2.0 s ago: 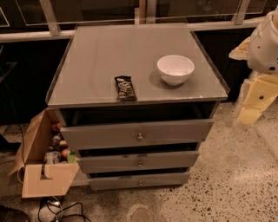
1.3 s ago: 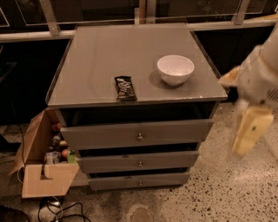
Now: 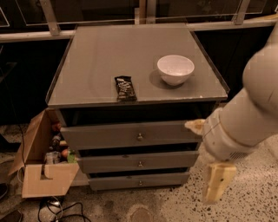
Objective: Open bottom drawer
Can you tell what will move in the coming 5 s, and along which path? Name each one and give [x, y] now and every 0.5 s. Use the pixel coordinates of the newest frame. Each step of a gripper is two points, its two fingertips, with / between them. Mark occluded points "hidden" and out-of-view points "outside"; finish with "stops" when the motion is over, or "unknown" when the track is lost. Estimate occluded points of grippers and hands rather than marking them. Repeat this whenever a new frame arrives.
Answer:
robot gripper: [185, 125]/[209, 202] [178, 144]/[203, 217] [175, 157]/[200, 220] [176, 175]/[197, 220] [176, 180]/[193, 220] [175, 177]/[187, 220] [173, 174]/[181, 220] [172, 177]/[180, 220] [173, 181]/[179, 220] [173, 184]/[177, 220] [172, 186]/[174, 220]

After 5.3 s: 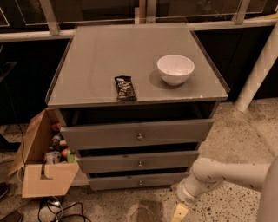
robot gripper: [171, 187]/[172, 220] [168, 181]/[166, 216] [166, 182]/[164, 217] [165, 180]/[162, 213] [164, 177]/[161, 210] [164, 176]/[160, 208] [167, 177]/[161, 209] [168, 177]/[162, 209] [169, 174]/[160, 205] [169, 172]/[160, 200] [167, 172]/[159, 200]

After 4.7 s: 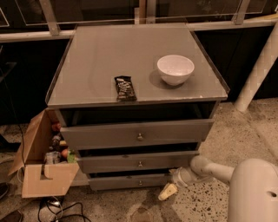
robot gripper: [169, 171]/[160, 199] [166, 171]/[158, 199] [164, 170]/[156, 198] [164, 170]/[156, 198] [165, 171]/[156, 197] [164, 173]/[155, 199] [163, 174]/[153, 202] [168, 176]/[162, 205] [169, 171]/[161, 202] [169, 177]/[162, 206] [168, 178]/[162, 207]

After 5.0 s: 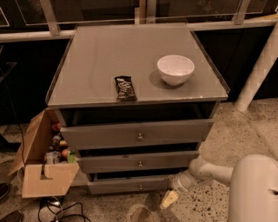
grey bottom drawer: [139, 182] [139, 182] [139, 182] [139, 182] [139, 182] [139, 182] [139, 183] [139, 185] [139, 186] [140, 188] [140, 190]
robot gripper: [168, 178]/[162, 207] [167, 177]/[161, 207] [165, 174]/[159, 206] [164, 173]/[158, 203] [164, 173]/[158, 202] [163, 173]/[157, 204] [163, 174]/[157, 206] [165, 179]/[159, 210] [166, 182]/[161, 215] [167, 184]/[163, 216] [170, 189]/[166, 220]

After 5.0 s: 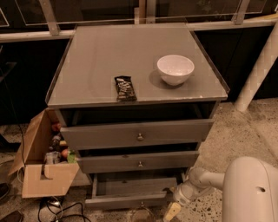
robot gripper: [170, 189]/[166, 220] [178, 196]/[174, 220] [177, 193]/[172, 220] [175, 190]/[170, 220] [172, 187]/[168, 218] [170, 185]/[166, 217] [169, 186]/[165, 217] [170, 189]/[166, 220] [177, 194]/[172, 220] [188, 206]/[184, 220] [192, 212]/[189, 220]

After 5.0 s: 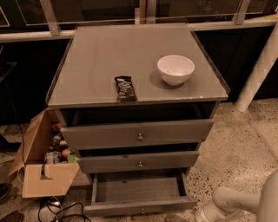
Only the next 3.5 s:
robot gripper: [192, 212]/[189, 220] [186, 205]/[182, 220] [179, 198]/[175, 220] [174, 193]/[170, 220] [172, 193]/[168, 220] [171, 192]/[167, 220] [170, 192]/[166, 220] [172, 196]/[168, 220]

